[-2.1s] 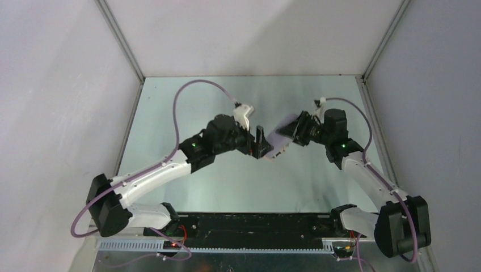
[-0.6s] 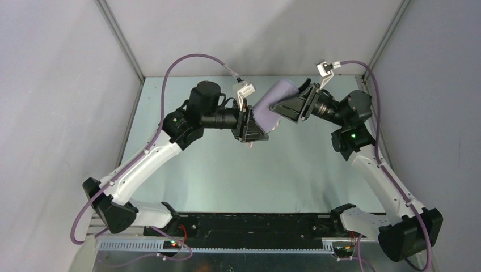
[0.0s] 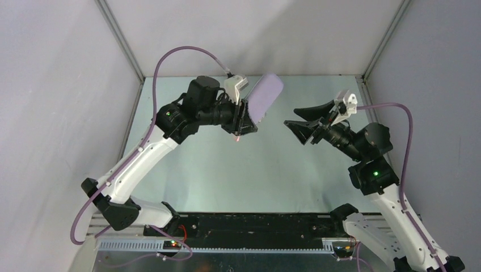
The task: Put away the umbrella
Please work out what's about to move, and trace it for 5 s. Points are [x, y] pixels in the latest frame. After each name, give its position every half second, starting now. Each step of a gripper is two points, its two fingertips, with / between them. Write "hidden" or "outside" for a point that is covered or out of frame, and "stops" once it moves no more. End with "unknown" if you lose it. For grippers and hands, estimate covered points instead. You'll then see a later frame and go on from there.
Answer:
lavender zippered case: [262, 101] [264, 102] [263, 103] [264, 104] [265, 127] [265, 156] [265, 185] [271, 186] [272, 186] [271, 188] [266, 188]
pink and black folded umbrella: [259, 106] [260, 107] [259, 108] [260, 109] [262, 130] [264, 156] [265, 182] [270, 183] [270, 183] [266, 186] [263, 190]
robot's left gripper: [250, 124]/[257, 128] [248, 126]/[256, 131] [248, 127]/[255, 132] [248, 127]/[255, 132] [262, 153]/[267, 154] [260, 170]/[273, 169] [257, 166]/[270, 170] [256, 165]/[269, 169] [256, 160]/[269, 167] [256, 169]/[268, 176] [253, 170]/[264, 177]
robot's right gripper: [284, 119]/[292, 109] [268, 122]/[272, 116] [262, 120]/[266, 113] [262, 117]/[262, 117] [275, 147]/[275, 147] [272, 178]/[272, 178] stops

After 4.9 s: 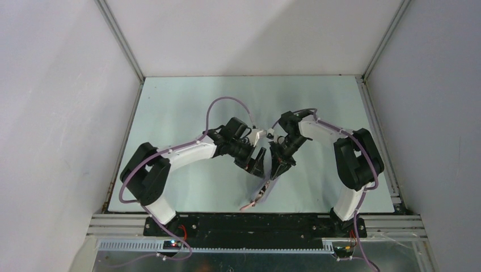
robot's left gripper: [253, 170]/[264, 177] [253, 175]/[265, 183] [249, 179]/[261, 186] [257, 184]/[262, 187] [258, 184]/[262, 187] [258, 184]/[262, 186] [255, 182]/[263, 188] [257, 178]/[264, 181] [256, 176]/[264, 180] [251, 180]/[259, 184] [254, 184]/[260, 188]

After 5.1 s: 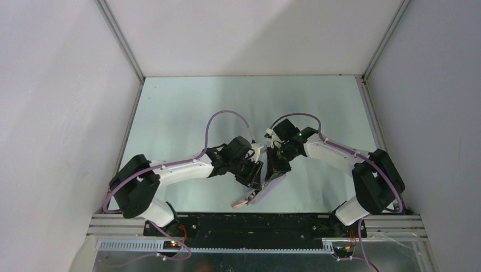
lavender zippered case: [268, 187] [268, 187] [268, 186] [268, 186] [266, 186] [264, 185] [261, 185] [258, 185] [256, 169] [259, 138] [261, 124]
pink and black folded umbrella: [262, 189] [263, 189] [264, 188] [263, 188] [262, 188] [261, 188] [258, 186] [255, 186] [253, 170] [254, 138] [256, 123]
robot's left gripper: [255, 185]/[261, 188] [259, 187]/[260, 187] [257, 182]/[263, 185] [242, 180]/[258, 189] [249, 182]/[262, 193] [249, 187]/[264, 198] [254, 190]/[258, 193] [250, 190]/[256, 195] [236, 151]/[252, 160] [230, 142]/[244, 150] [234, 132]/[248, 142]
robot's right gripper: [266, 181]/[266, 181] [262, 181]/[262, 181] [264, 180]/[264, 180] [265, 176]/[265, 176] [265, 176]/[265, 176] [264, 175]/[264, 175] [261, 177]/[261, 177] [256, 181]/[256, 181] [257, 152]/[257, 152] [263, 117]/[263, 117] [265, 106]/[265, 106]

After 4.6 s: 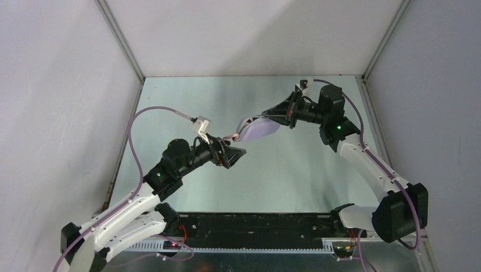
lavender zippered case: [259, 128] [261, 122] [263, 116] [264, 109] [262, 111] [264, 114] [262, 130] [258, 140] [255, 133] [249, 120] [247, 121]
pink and black folded umbrella: [255, 128] [257, 121] [259, 114] [261, 106] [260, 108] hidden hidden hidden [253, 129] [246, 116] [245, 117]
robot's left gripper: [230, 141]/[245, 149] [236, 129]/[250, 140] [251, 105]/[265, 118] [261, 105]/[266, 112] [259, 110]/[265, 117] [257, 112]/[263, 119] [262, 123]/[267, 129] [251, 141]/[255, 147] [240, 139]/[251, 149] [249, 122]/[255, 136] [258, 122]/[259, 128]
robot's right gripper: [263, 114]/[263, 114] [265, 104]/[265, 104] [266, 101]/[266, 101] [268, 97]/[268, 97] [262, 98]/[262, 98] [262, 97]/[262, 97] [259, 106]/[259, 106] [256, 124]/[256, 124] [257, 115]/[257, 115] [253, 100]/[253, 100] [254, 98]/[254, 98]

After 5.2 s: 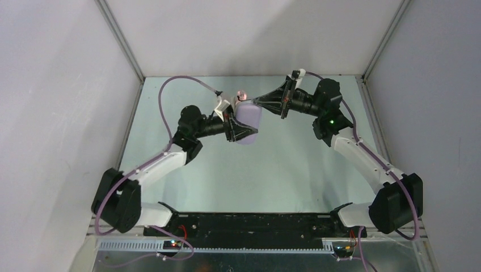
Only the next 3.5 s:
lavender zippered case: [247, 122] [249, 125] [251, 135] [259, 139] stops
pink and black folded umbrella: [246, 116] hidden [254, 135] [263, 137] stops
robot's left gripper: [256, 124]/[258, 130] [251, 129]/[254, 136] [247, 135]/[256, 140] [214, 114]/[229, 113] [169, 112]/[189, 106] [156, 147]/[175, 141] [150, 142]/[169, 137] [154, 138]/[174, 133]
robot's right gripper: [254, 100]/[254, 100] [245, 108]/[245, 108] [275, 95]/[279, 107] [292, 104]/[305, 113] [310, 121]/[330, 125] [318, 127]/[338, 128] [324, 134]/[345, 137] [319, 134]/[340, 135]

